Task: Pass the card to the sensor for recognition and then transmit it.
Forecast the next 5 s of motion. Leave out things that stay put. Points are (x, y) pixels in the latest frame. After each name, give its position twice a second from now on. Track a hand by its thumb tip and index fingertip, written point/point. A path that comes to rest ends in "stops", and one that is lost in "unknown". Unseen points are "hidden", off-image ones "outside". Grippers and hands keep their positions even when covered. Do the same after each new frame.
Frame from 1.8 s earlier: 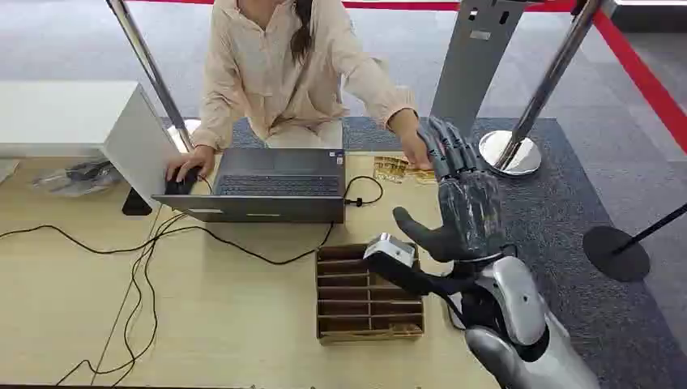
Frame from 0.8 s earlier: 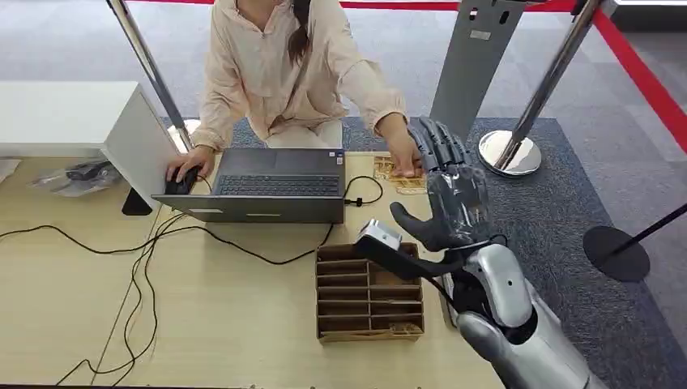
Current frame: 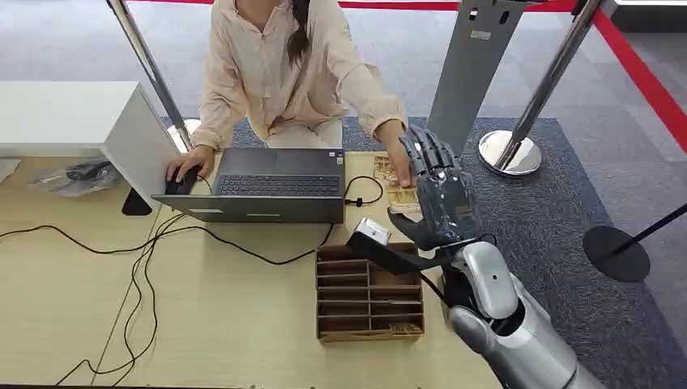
gold printed card: (405, 197) (412, 193) hidden hidden (472, 127) (506, 152) (503, 203) (505, 237) (488, 264) hidden hidden
robot hand: (392, 215)/(403, 138) (403, 189)/(398, 178) (400, 186)/(398, 178) (413, 161)/(410, 152) (463, 126)/(459, 114) (497, 150)/(495, 137) (497, 204)/(496, 193) (500, 237)/(499, 228) (482, 268)/(482, 258) (457, 283)/(457, 272) (451, 284)/(451, 274)
human hand on the right: (404, 184)/(412, 183) (401, 179)/(414, 184) (391, 190)/(406, 190) (331, 155)/(333, 160) (295, 133)/(290, 142) stops

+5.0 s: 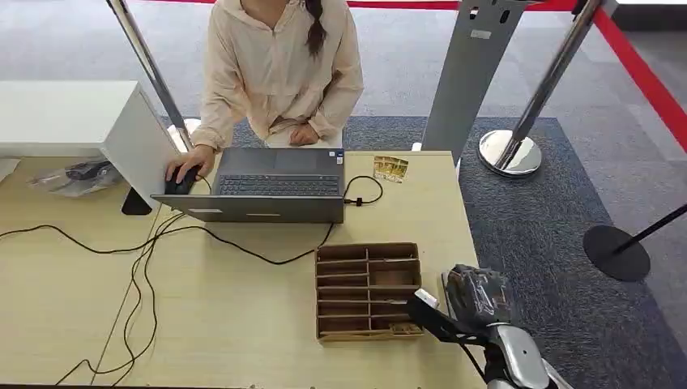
gold printed card: hidden hidden hidden (476, 258) (479, 224) (474, 173) (451, 141) (429, 139) (411, 150) (397, 156) (394, 164)
robot hand: (451, 284)/(451, 274) (452, 285)/(453, 275) (453, 287)/(454, 276) (461, 273)/(462, 264) (471, 228)/(471, 219) (465, 174)/(465, 163) (442, 143)/(441, 133) (419, 142)/(418, 131) (400, 152)/(402, 118) (386, 166)/(398, 94) (394, 191)/(416, 104)
human hand on the right: (295, 133)/(290, 142) (295, 133)/(290, 142) (295, 133)/(290, 142) (295, 133)/(290, 142) (342, 119)/(338, 128) (449, 139)/(451, 155) (443, 132)/(444, 150) (420, 135)/(418, 155) (406, 145)/(410, 157) (395, 147)/(404, 150) (385, 140)/(393, 143)

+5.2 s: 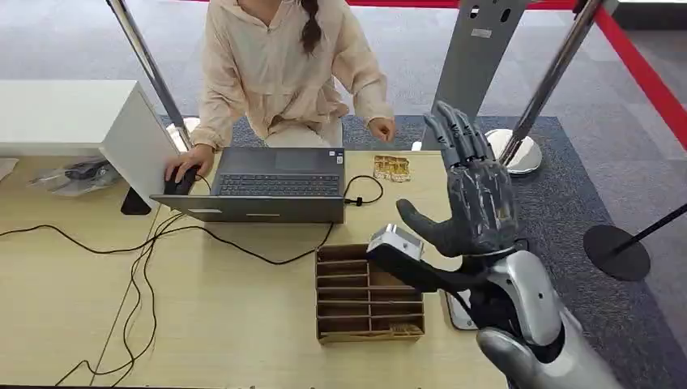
robot hand: (401, 204)/(427, 117) (407, 238)/(420, 164) (413, 271)/(413, 210) (417, 290)/(413, 239) (414, 285)/(412, 267) (408, 288)/(407, 277) (400, 298)/(401, 287) (402, 312)/(398, 273) (406, 327)/(396, 254) (406, 324)/(397, 252) (400, 326)/(393, 254)
human hand on the right: (382, 138)/(389, 141) (344, 138)/(345, 143) (306, 138)/(302, 145) (291, 139)/(284, 146) stops

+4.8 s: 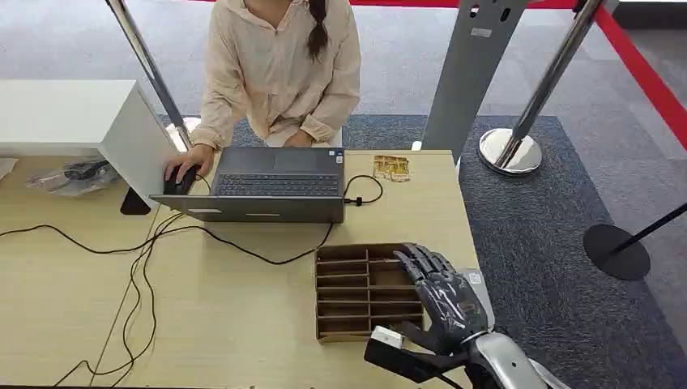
robot hand: (404, 326)/(395, 253) (394, 327)/(389, 257) (384, 330)/(382, 259) (380, 329)/(378, 258) (393, 316)/(396, 244) (409, 308)/(410, 241) (417, 310)/(410, 252) (421, 313)/(413, 252) (424, 317)/(417, 258) (419, 320)/(412, 264) (410, 317)/(403, 270)

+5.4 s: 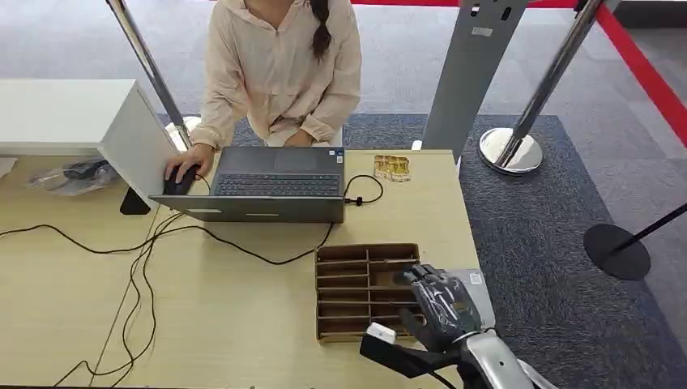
gold printed card: (399, 303) (399, 303) (399, 303) (399, 303) (399, 303) (399, 303) (403, 304) (408, 305) (411, 288) (423, 225) (418, 163)
robot hand: (404, 312)/(396, 277) (405, 312)/(399, 279) (404, 312)/(399, 282) (403, 312)/(398, 284) (402, 313)/(396, 285) (400, 314)/(395, 288) (400, 312)/(397, 292) (400, 307)/(400, 297) (404, 290)/(404, 278) (415, 227)/(412, 214) (425, 173)/(420, 161)
human hand on the right: (291, 139)/(284, 146) (291, 139)/(284, 146) (291, 139)/(284, 146) (291, 139)/(284, 146) (291, 139)/(284, 146) (291, 139)/(284, 146) (300, 121)/(293, 127) (315, 92)/(308, 96) (377, 132)/(397, 136) (380, 187)/(422, 196) (400, 164)/(398, 168)

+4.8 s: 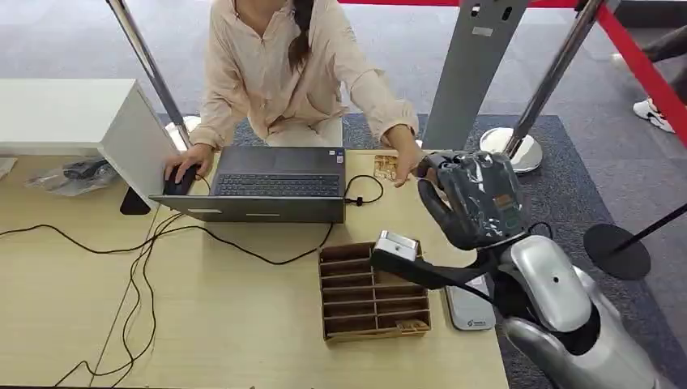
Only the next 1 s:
gold printed card: (421, 178) (414, 141) (423, 132)
robot hand: (422, 184)/(418, 172) (429, 156)/(424, 145) (436, 148)/(423, 145)
human hand on the right: (397, 184)/(418, 179) (404, 135)/(368, 152) (419, 133)/(425, 124)

